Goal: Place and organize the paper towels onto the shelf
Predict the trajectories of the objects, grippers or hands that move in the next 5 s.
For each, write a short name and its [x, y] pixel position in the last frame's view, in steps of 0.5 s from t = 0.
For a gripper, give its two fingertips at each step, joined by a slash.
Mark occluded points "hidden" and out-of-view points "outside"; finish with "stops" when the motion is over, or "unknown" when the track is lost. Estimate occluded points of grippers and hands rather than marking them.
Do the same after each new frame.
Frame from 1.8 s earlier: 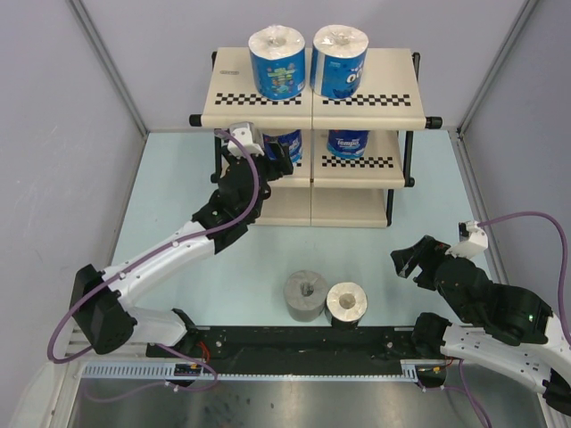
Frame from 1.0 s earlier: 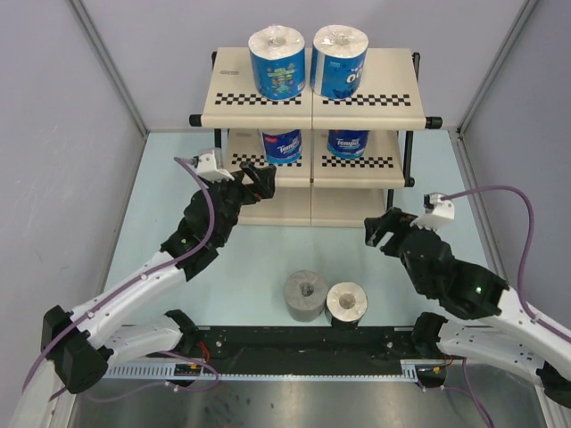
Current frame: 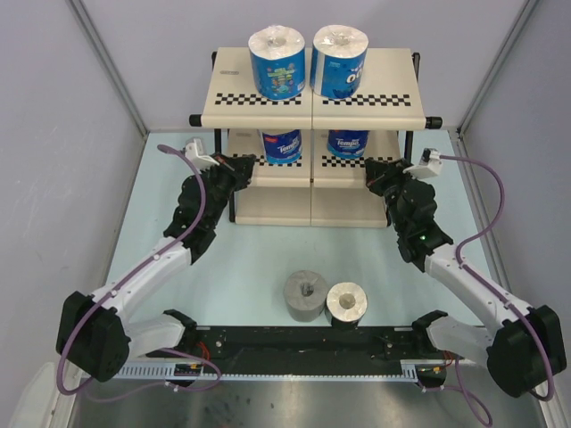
beige three-tier shelf: [314, 136] [314, 136] [314, 136] [313, 134] [310, 130] [305, 127] [296, 124] [287, 122] stops
light blue roll with colorful print: [277, 62] [277, 62] [277, 62] [277, 61] [274, 55] [268, 52] [259, 50] [249, 48] stops
light blue roll with white lettering: [339, 62] [339, 62] [339, 62] [338, 60] [335, 56] [328, 52] [317, 49] [308, 47] stops
dark blue Tempo roll: [282, 138] [282, 138] [282, 138] [281, 137] [285, 131] [289, 128] [282, 125] [273, 122] stops
dark blue Tempo roll: [349, 135] [349, 135] [349, 135] [348, 134] [345, 130] [337, 126] [326, 124] [318, 122] stops
robot's left gripper: [253, 155]/[253, 155] [250, 149]/[250, 149] [253, 141]/[253, 141] [254, 138]/[254, 138] [259, 127]/[259, 127] [266, 126]/[266, 126] [265, 129]/[265, 129] [252, 132]/[252, 132] [233, 147]/[233, 147] [227, 154]/[227, 154] [224, 156]/[224, 156]
robot's right gripper: [369, 159]/[369, 159] [383, 144]/[383, 144] [388, 133]/[388, 133] [380, 124]/[380, 124] [373, 113]/[373, 113] [363, 112]/[363, 112] [344, 119]/[344, 119] [344, 125]/[344, 125] [355, 127]/[355, 127] [329, 133]/[329, 133] [344, 120]/[344, 120]

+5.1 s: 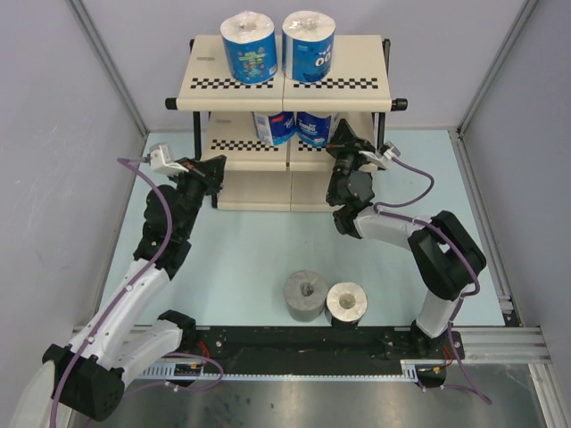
beige three-tier shelf: [287, 122] [287, 122] [287, 122] [287, 122] [287, 122] [287, 122] [287, 122] [287, 122] [288, 122] [297, 123] [319, 127]
light blue roll with colorful print: [249, 48] [249, 48] [249, 48] [249, 48] [249, 48] [249, 48] [249, 48] [249, 48] [250, 48] [260, 49] [284, 53]
light blue roll with white lettering: [308, 47] [308, 47] [308, 47] [308, 47] [308, 47] [308, 47] [308, 47] [308, 47] [309, 47] [319, 49] [344, 52]
dark blue Tempo roll: [273, 122] [273, 122] [269, 122] [264, 122] [264, 122] [264, 122] [264, 122] [264, 122] [264, 122] [272, 124] [292, 128]
dark blue Tempo roll: [318, 122] [317, 122] [311, 121] [306, 120] [308, 120] [308, 120] [308, 120] [308, 120] [308, 121] [317, 123] [337, 126]
robot's left gripper: [223, 156]/[223, 156] [220, 155]/[220, 155] [219, 157]/[219, 157] [219, 159]/[219, 159] [212, 172]/[214, 171] [200, 190]/[223, 181] [198, 196]/[222, 186] [197, 198]/[221, 188] [196, 200]/[220, 191] [195, 202]/[220, 192] [195, 206]/[219, 196]
robot's right gripper: [346, 119]/[346, 119] [352, 107]/[352, 107] [340, 108]/[340, 108] [332, 111]/[332, 111] [344, 129]/[346, 131] [404, 145]/[423, 158] [383, 157]/[400, 165] [380, 145]/[395, 150] [375, 141]/[384, 144] [386, 143]/[388, 144] [411, 147]/[414, 149]

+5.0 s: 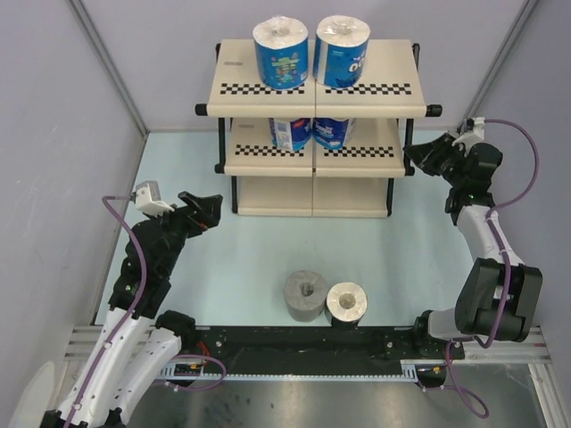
beige three-tier shelf: [317, 127] [341, 130] stops
light blue roll with colorful print: [281, 53] [310, 57] stops
light blue roll with white lettering: [341, 52] [372, 56] stops
dark blue Tempo roll: [290, 128] [313, 133] stops
dark blue Tempo roll: [335, 126] [359, 130] stops
grey wrapped roll: [305, 295] [305, 295] [305, 295] [305, 295] [305, 295] [305, 295] [305, 295] [305, 295] [305, 296] [305, 293] [312, 252]
robot's left gripper: [195, 205]/[219, 195] [195, 211]/[220, 202] [215, 233]/[237, 226] [244, 257]/[268, 258] [265, 274]/[290, 281] [281, 273]/[307, 283] [283, 273]/[308, 283] [282, 277]/[305, 287] [286, 281]/[306, 290] [294, 282]/[300, 285] [293, 238]/[300, 239]
robot's right gripper: [408, 147]/[411, 148] [430, 149]/[440, 159] [435, 162]/[448, 175] [376, 222]/[394, 232] [383, 239]/[401, 249] [383, 242]/[402, 253] stops

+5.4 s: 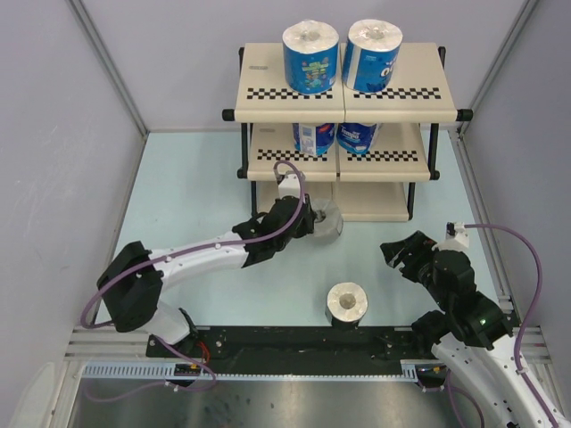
grey wrapped roll: [321, 221] [315, 203] [314, 194] [314, 193] stops
black-wrapped white roll: [346, 305] [346, 305] [346, 305] [346, 305] [346, 305] [346, 305] [346, 305] [345, 303] [343, 302] [345, 269] [348, 223]
robot's left gripper: [307, 213]/[313, 213] [294, 196]/[300, 195] [298, 186]/[304, 184] [285, 192]/[312, 184] [278, 187]/[305, 179] [266, 211]/[292, 205] [264, 219]/[290, 214] [261, 225]/[287, 220] [258, 231]/[285, 226] [256, 234]/[282, 229] [255, 241]/[280, 235]
robot's right gripper: [383, 245]/[402, 255] [384, 245]/[402, 255] [383, 246]/[401, 256] [382, 246]/[401, 256] [373, 250]/[392, 258] [358, 276]/[379, 278] [347, 298]/[368, 296] [351, 293]/[364, 291] [348, 293]/[360, 290] [348, 259]/[358, 259] [362, 216]/[371, 218]

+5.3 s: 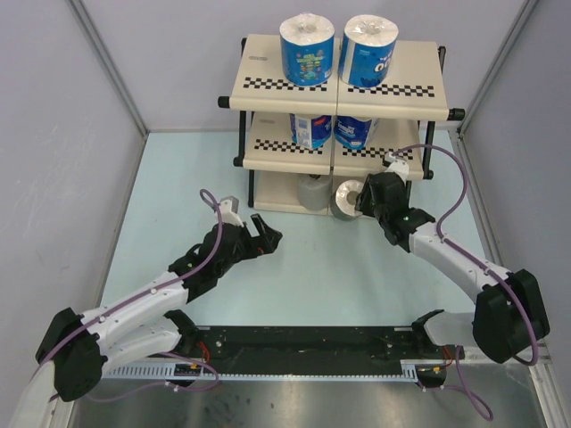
black-wrapped white roll: [350, 200] [349, 198] [349, 198] [349, 198] [350, 197] [346, 191] [345, 189] [345, 189] stops
robot's left gripper: [255, 239]/[280, 233] [254, 239]/[279, 234] [253, 242]/[277, 237] [252, 244]/[277, 239] [250, 245]/[275, 240] [249, 247]/[274, 242] [249, 247]/[274, 242] [249, 249]/[273, 244] stops
robot's right gripper: [360, 197]/[370, 200] [355, 186]/[370, 192] [359, 178]/[381, 187] [370, 215]/[370, 215] [356, 216]/[356, 216] [350, 206]/[350, 206] [343, 200]/[343, 200] [353, 207]/[353, 207] [345, 201]/[345, 201] [342, 195]/[342, 195] [341, 193]/[341, 193]

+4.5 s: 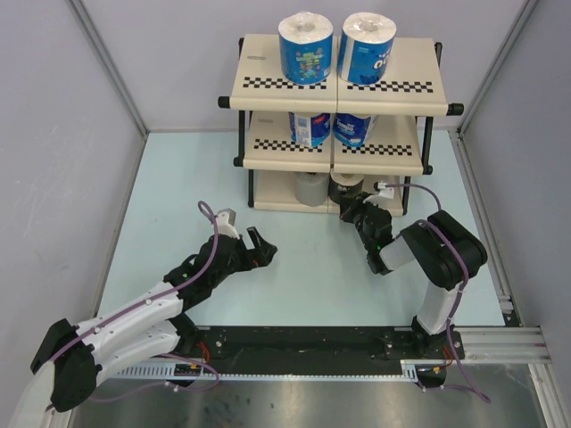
robot's left gripper: [250, 252]/[275, 247] [250, 252]/[274, 248] [250, 252]/[275, 248] [251, 252]/[275, 248] [250, 251]/[275, 247] [257, 247]/[280, 243] [295, 211]/[295, 211] [293, 197]/[293, 197] [298, 183]/[298, 183] [303, 182]/[303, 182] [297, 194]/[297, 194]
robot's right gripper: [342, 195]/[342, 195] [342, 192]/[342, 192] [362, 192]/[362, 192] [365, 187]/[365, 187] [356, 182]/[356, 182] [356, 187]/[356, 187] [387, 208]/[387, 208] [395, 228]/[395, 228] [397, 232]/[397, 232] [398, 235]/[398, 235] [401, 236]/[401, 236]

